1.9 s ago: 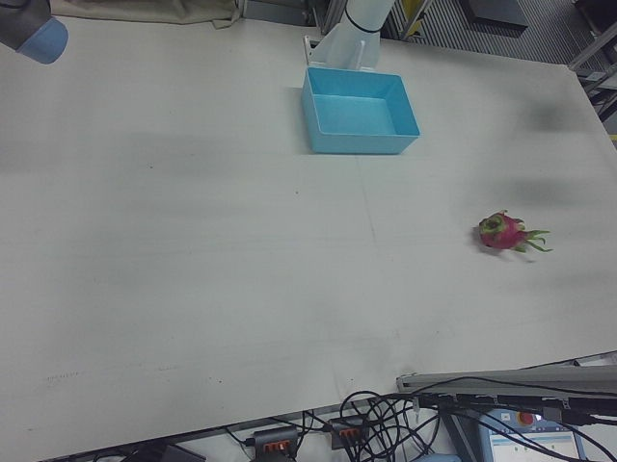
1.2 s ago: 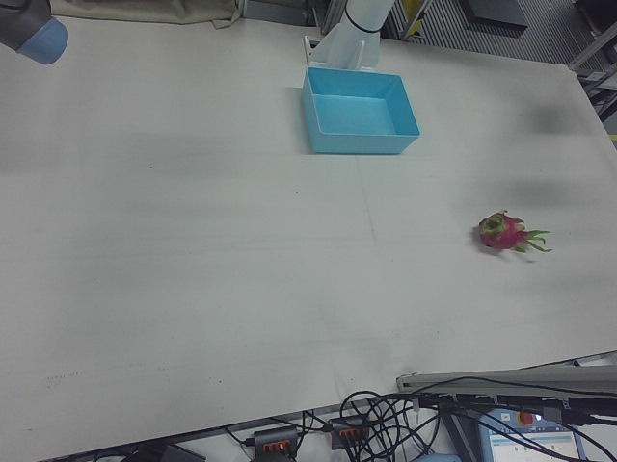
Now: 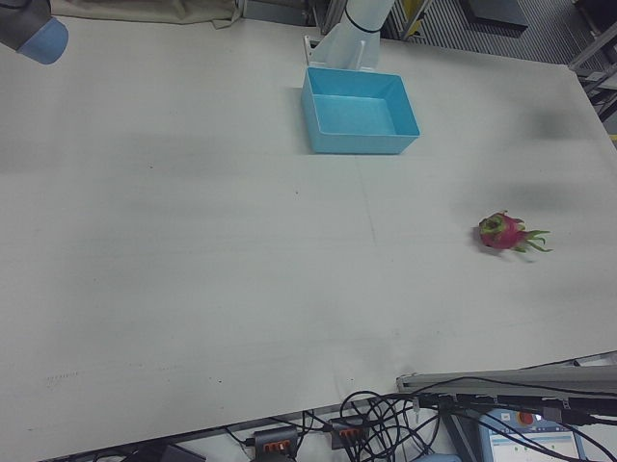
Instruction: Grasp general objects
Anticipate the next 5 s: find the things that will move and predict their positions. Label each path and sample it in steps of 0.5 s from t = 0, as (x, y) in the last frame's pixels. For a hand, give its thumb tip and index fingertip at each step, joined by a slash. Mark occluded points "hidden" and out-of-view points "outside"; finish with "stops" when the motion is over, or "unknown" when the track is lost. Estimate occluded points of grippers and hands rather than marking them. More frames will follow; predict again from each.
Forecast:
five-fingered robot hand: outside outside outside outside outside outside (490, 159)/(528, 227) (488, 165)/(530, 231) (486, 176)/(532, 237) (484, 186)/(534, 242) (483, 195)/(533, 248)

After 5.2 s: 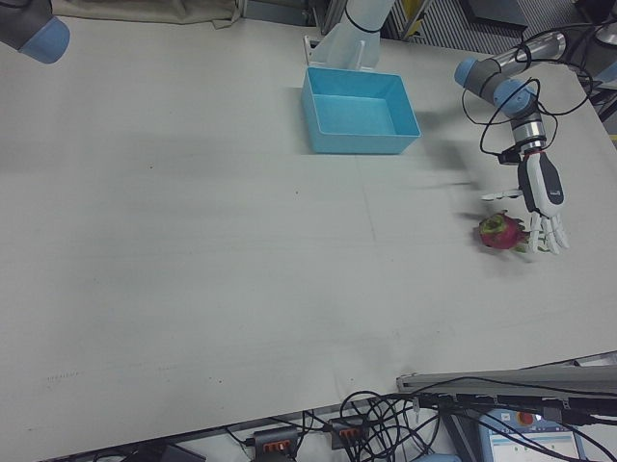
pink dragon fruit: (507, 233) (507, 233) (507, 233) (507, 233) (506, 233) (506, 233) (507, 233) (516, 234) (525, 234) (534, 235) (558, 223)
five-fingered robot hand: (483, 198)/(532, 251) (477, 204)/(525, 257) (474, 206)/(523, 260) (473, 207)/(524, 261) (472, 208)/(524, 262) (472, 208)/(527, 263) (473, 208)/(529, 264) (485, 214)/(533, 261) (498, 220)/(536, 259) (510, 225)/(540, 257) (538, 206)/(553, 248)

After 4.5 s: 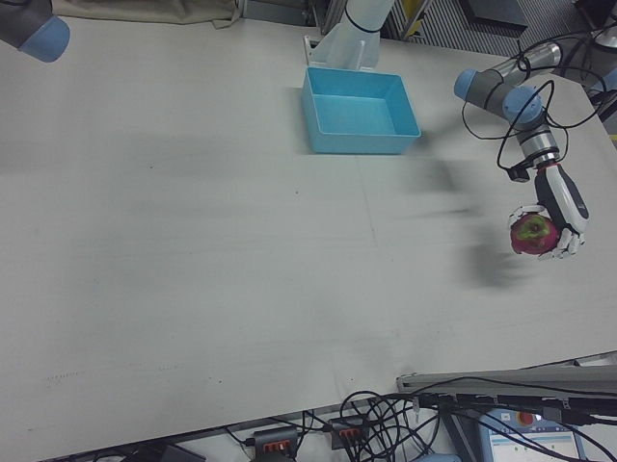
pink dragon fruit: (534, 235) (558, 223) (581, 212) (564, 178) (533, 136) (503, 99) (473, 67) (449, 41) (439, 34) (428, 28) (414, 27)
five-fingered robot hand: (510, 225)/(540, 257) (538, 206)/(553, 248) (567, 188)/(566, 238) (557, 149)/(544, 201) (535, 104)/(510, 153) (512, 67)/(477, 110) (487, 39)/(447, 72) (470, 16)/(422, 40) (474, 8)/(413, 33) (464, 5)/(402, 25) (448, 5)/(391, 19)

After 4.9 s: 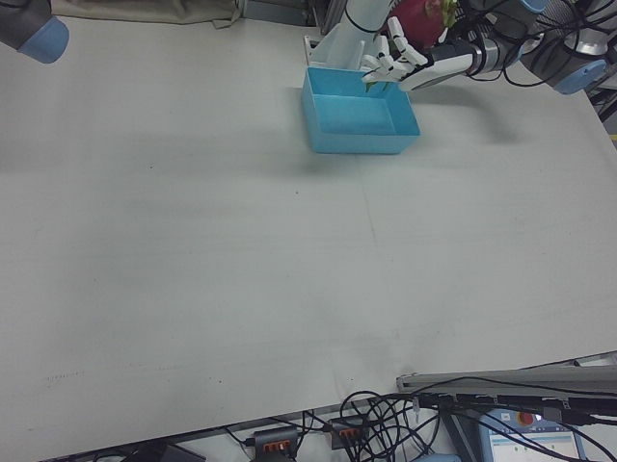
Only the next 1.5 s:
pink dragon fruit: (417, 25) (396, 35) (375, 46) (357, 55)
five-fingered robot hand: (448, 6)/(392, 19) (445, 4)/(383, 19) (442, 2)/(374, 19) (439, 1)/(366, 19)

